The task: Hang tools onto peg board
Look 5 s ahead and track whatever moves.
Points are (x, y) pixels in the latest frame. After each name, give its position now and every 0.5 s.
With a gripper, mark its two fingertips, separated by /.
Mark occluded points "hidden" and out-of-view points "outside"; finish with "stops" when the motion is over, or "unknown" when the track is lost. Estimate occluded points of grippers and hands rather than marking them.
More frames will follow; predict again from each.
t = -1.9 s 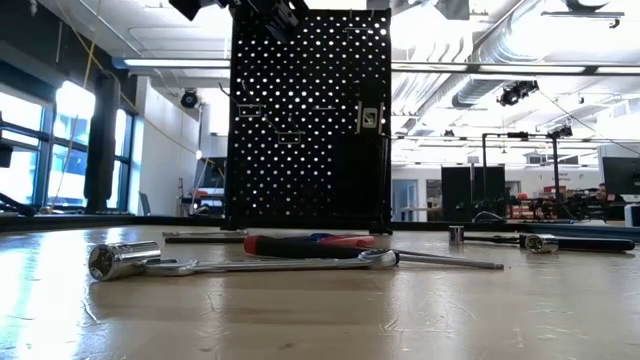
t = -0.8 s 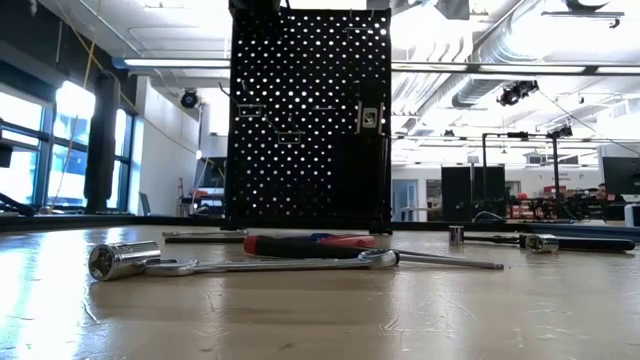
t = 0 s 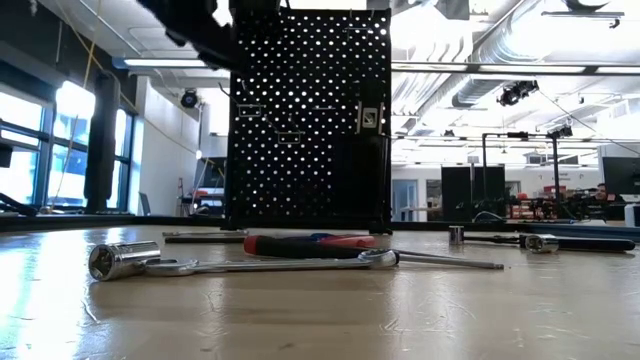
robot's left gripper: (251, 57)/(242, 43) (255, 73)/(247, 59) (258, 81)/(252, 67) (259, 78)/(252, 63) (257, 75)/(249, 60) (257, 76)/(250, 61) (257, 77)/(250, 62) (257, 77)/(250, 62) (257, 77)/(250, 62) (250, 83)/(242, 68) (221, 82)/(203, 64)

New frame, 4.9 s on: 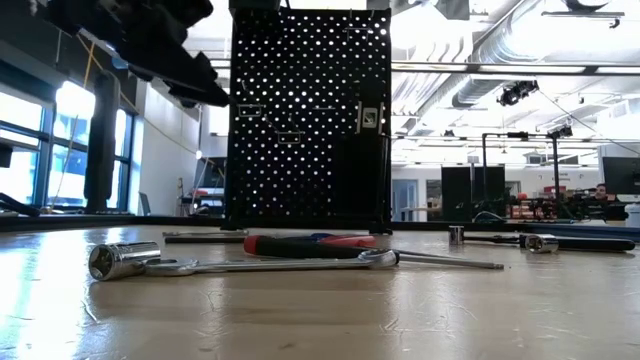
large chrome socket: (124, 260) (124, 260) (119, 261) (124, 261) (136, 258) (148, 201) (160, 129) hidden hidden hidden hidden
silver combination wrench: (270, 264) (270, 264) (270, 264) (274, 264) (282, 263) (285, 263) stops
robot's left gripper: (230, 84)/(214, 68) (165, 109)/(128, 85) (141, 219)/(77, 217) (165, 224)/(113, 231) (172, 228)/(136, 235) (167, 230)/(141, 235) (178, 127)/(161, 126) outside outside outside outside

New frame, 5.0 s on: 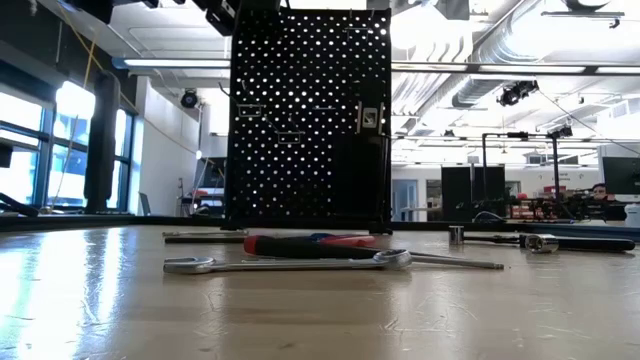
robot's left gripper: outside outside outside (250, 21)/outside (269, 72)/(256, 51) (293, 97)/(284, 79) (296, 96)/(286, 77) (296, 96)/(287, 77) (295, 97)/(285, 79) (298, 98)/(289, 83) (321, 133)/(316, 123)

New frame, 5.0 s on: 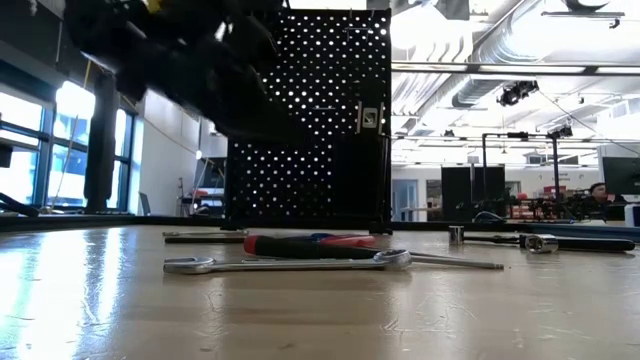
small chrome socket: (456, 235) (456, 235) (456, 235) (456, 235) (456, 235) hidden hidden hidden (426, 63) (424, 53) (422, 48)
robot's left gripper: (321, 133)/(316, 123) (383, 157)/(386, 151) (429, 186)/(436, 182) (437, 205)/(446, 204) (447, 200)/(456, 198) (460, 226)/(469, 226) (467, 224)/(468, 223) (452, 105)/(450, 99) (434, 53)/(430, 45) (442, 27)/(439, 18) (442, 22)/(438, 12)
robot's right gripper: outside outside (559, 57)/(543, 64) (544, 137)/(533, 137) (535, 202)/(534, 197) (526, 198)/(526, 194) (520, 194)/(518, 189) (462, 136)/(457, 129) (434, 85)/(433, 75) (419, 66)/(420, 56) (417, 62)/(418, 56)

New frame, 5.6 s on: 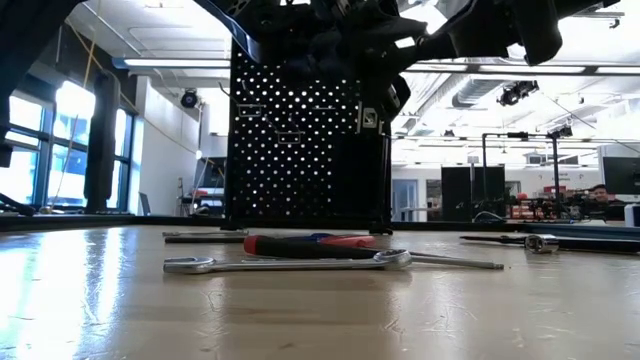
small chrome socket: (421, 42) (421, 31) (421, 19) (422, 16) (420, 17) hidden hidden hidden hidden hidden hidden
robot's left gripper: (437, 19)/(430, 1) outside outside outside outside outside outside outside (427, 3)/outside outside outside
robot's right gripper: (414, 52)/(415, 49) (414, 28)/(415, 25) (416, 34)/(418, 29) (417, 36)/(420, 27) (411, 36)/(413, 28) (408, 29)/(410, 19) (401, 24)/(399, 15) (398, 27)/(397, 23) (397, 22)/(397, 19) outside outside

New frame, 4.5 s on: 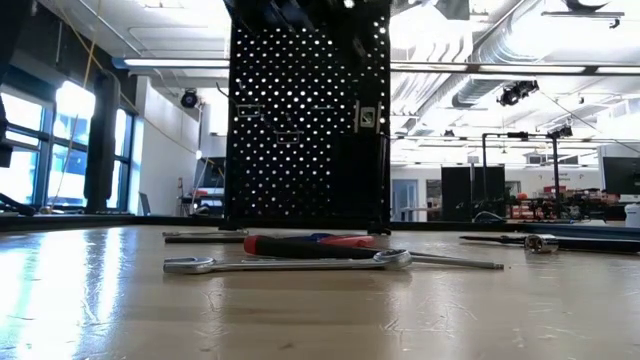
robot's left gripper: outside outside outside outside outside (168, 74)/(138, 51) (181, 79)/(155, 59) (182, 80)/(156, 61) (185, 81)/(159, 62) (202, 94)/(182, 83) (233, 53)/(224, 44)

